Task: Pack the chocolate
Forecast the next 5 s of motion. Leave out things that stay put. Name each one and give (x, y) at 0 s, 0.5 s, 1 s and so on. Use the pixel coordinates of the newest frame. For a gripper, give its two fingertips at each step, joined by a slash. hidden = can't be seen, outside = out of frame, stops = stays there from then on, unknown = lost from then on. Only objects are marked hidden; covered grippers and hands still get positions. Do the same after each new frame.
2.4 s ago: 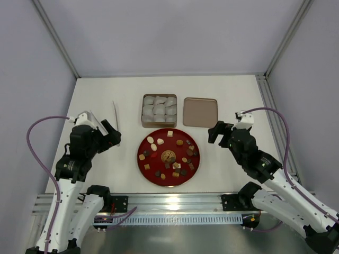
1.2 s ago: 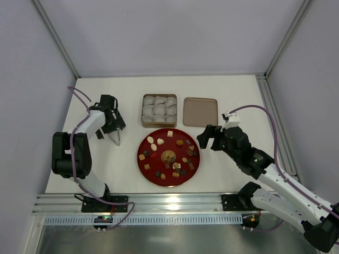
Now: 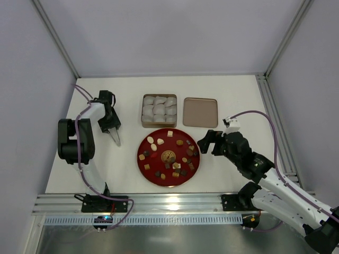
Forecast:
metal tongs: (113, 124) (115, 120) (119, 116) (129, 122) (152, 148) (165, 153) (173, 152) (174, 152) (174, 152) (174, 150) (169, 140)
robot's left gripper: (109, 132)/(117, 129) (103, 122)/(112, 119) (109, 121)/(119, 118) (124, 127)/(134, 126) (146, 151)/(156, 153) (160, 156)/(169, 159) (165, 158)/(174, 161) (168, 156)/(177, 159) (169, 156)/(176, 159) (171, 154)/(176, 156) (170, 148)/(175, 150)
robot's right gripper: (198, 142)/(215, 142) (197, 143)/(214, 143) (197, 142)/(214, 142) (200, 143)/(217, 143) (204, 143)/(222, 143) (206, 143)/(223, 144) stops

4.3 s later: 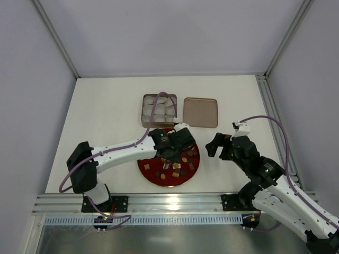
metal tongs: (174, 152) (174, 148) (161, 126) (147, 105) (147, 103) (148, 104) (148, 105) (149, 104) (153, 124) (156, 149) (156, 169)
robot's left gripper: (170, 156)/(176, 158) (171, 151)/(176, 153) (160, 131)/(165, 132) (143, 110)/(148, 110) (144, 105)/(149, 106) (144, 108)/(149, 108) (144, 110)/(150, 110) (145, 108)/(152, 108) (151, 118)/(158, 119) (149, 154)/(156, 157) (152, 171)/(159, 175)

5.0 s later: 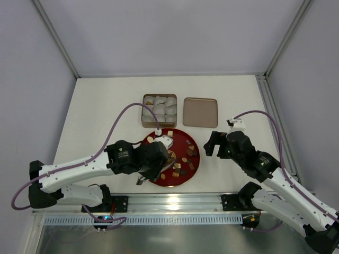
metal tongs: (156, 169) (159, 172) (161, 174) (162, 175) (162, 172) (161, 160) (156, 120) (155, 105) stops
robot's left gripper: (152, 171)/(159, 175) (154, 173)/(161, 177) (156, 174)/(163, 179) (157, 174)/(164, 179) (158, 175)/(163, 178) (160, 163)/(165, 166) (152, 122)/(157, 123) (151, 108)/(156, 109) stops

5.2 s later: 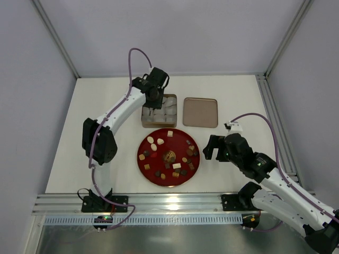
metal tongs: (156, 105) (157, 122) (157, 140) (160, 140) (163, 141) (165, 142) (165, 143) (164, 144) (160, 142) (161, 129) (161, 107)
robot's left gripper: (151, 107)/(157, 108) (153, 126)/(160, 128) (153, 144)/(160, 147) (154, 147)/(161, 149) (158, 145)/(165, 147) (161, 147)/(168, 149) (161, 147)/(166, 149) (160, 148)/(165, 150) (158, 147)/(163, 149) (160, 133)/(165, 134) (159, 112)/(163, 113)

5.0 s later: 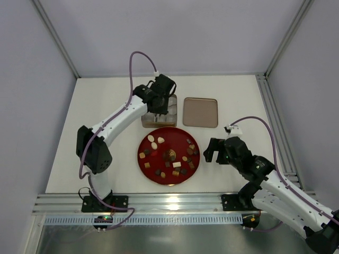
metal tongs: (161, 106) (166, 106) (167, 107) (166, 107) (161, 124) (165, 153) (169, 165) (172, 169) stops
robot's left gripper: (159, 112)/(164, 112) (163, 110)/(168, 111) (162, 111)/(169, 112) (161, 108)/(168, 110) (158, 131)/(165, 133) (161, 161)/(169, 164) (166, 167)/(173, 171) stops

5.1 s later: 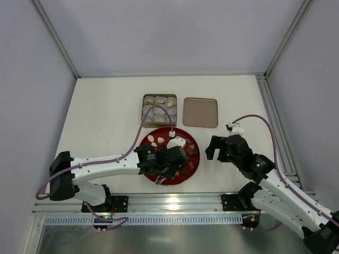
metal tongs: (171, 169) (172, 170) (172, 169) (169, 160) (160, 139) (151, 112) (147, 109) (147, 111) (147, 113) (150, 115) (155, 121)
robot's left gripper: (166, 169)/(173, 173) (166, 170)/(173, 173) (167, 170)/(172, 173) (167, 167)/(172, 169) (161, 147)/(166, 149) (152, 115)/(157, 116) (146, 115)/(151, 115) (143, 118)/(148, 118) (142, 120)/(149, 121) (141, 117)/(149, 118) (152, 136)/(161, 138)

